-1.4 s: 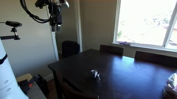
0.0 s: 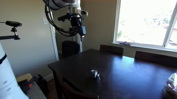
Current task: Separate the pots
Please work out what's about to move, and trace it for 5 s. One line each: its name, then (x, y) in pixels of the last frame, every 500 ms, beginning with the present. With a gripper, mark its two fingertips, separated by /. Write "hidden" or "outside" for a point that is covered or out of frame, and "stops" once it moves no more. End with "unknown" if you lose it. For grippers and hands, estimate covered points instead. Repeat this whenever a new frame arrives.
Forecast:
gripper: (82, 41)/(75, 41) (84, 42)/(76, 42) (93, 52)/(84, 51) (96, 59)/(87, 57) (96, 59)/(87, 57) (97, 65)/(87, 63) (100, 70)/(90, 69) (101, 73)/(91, 72) (100, 75)/(91, 75) (97, 75)/(94, 75) (97, 75)/(94, 75)

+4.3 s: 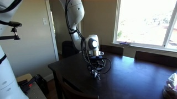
small metal measuring cup: (95, 73) (96, 74) (96, 73) (96, 67) (94, 64) (87, 64) (84, 67) (85, 69) stops
gripper: (98, 75)/(92, 75) (97, 75)/(94, 75) (97, 74)/(94, 74) (98, 69)/(95, 69) (95, 67)/(92, 67) (89, 66)/(86, 66) (86, 69)/(83, 69) (87, 71)/(84, 72) (90, 70)/(83, 71) (94, 66)/(85, 67) (98, 68)/(88, 68)

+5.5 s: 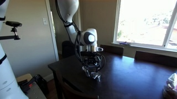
gripper: (97, 72)/(88, 70) (98, 75)/(89, 73) (98, 78)/(90, 76) (98, 77)/(91, 76) (97, 77)/(91, 75) (97, 76)/(91, 75) (96, 77)/(90, 75) (94, 78)/(88, 76) (92, 78)/(89, 77) (94, 77)/(89, 75) (96, 75)/(89, 72)

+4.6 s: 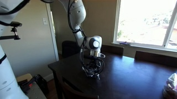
medium metal measuring cup: (95, 73) (95, 73) (95, 73) (95, 73) (95, 73) (95, 73) (95, 70) (93, 67) (91, 64) (91, 63) (92, 66)
gripper: (95, 77)/(89, 75) (96, 75)/(88, 72) (94, 76)/(89, 74) (94, 76)/(89, 74) (93, 77)/(91, 76) (94, 77)/(91, 76) (95, 73)/(92, 72) (92, 70)/(90, 69) (90, 66)/(87, 66) (90, 65)/(88, 65) (92, 68)/(90, 67)

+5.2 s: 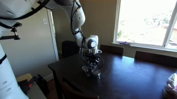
gripper: (93, 69)/(91, 68) (96, 69)/(91, 68) (96, 65)/(88, 64) (93, 69)/(84, 69) (90, 73)/(81, 74) (88, 72)/(79, 73) (87, 68)/(78, 70) (86, 69)/(78, 70) (85, 69)/(79, 70) (83, 69)/(82, 70) (83, 69)/(83, 69)

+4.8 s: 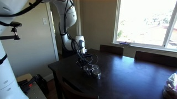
gripper: (83, 69)/(83, 69) (83, 69)/(83, 69) (83, 68)/(83, 68) (82, 67)/(82, 68) (82, 65)/(81, 66) (84, 66)/(79, 68) (86, 68)/(78, 70) (86, 70)/(81, 70) (88, 69)/(80, 70) (86, 71)/(82, 71) (85, 72)/(82, 72)

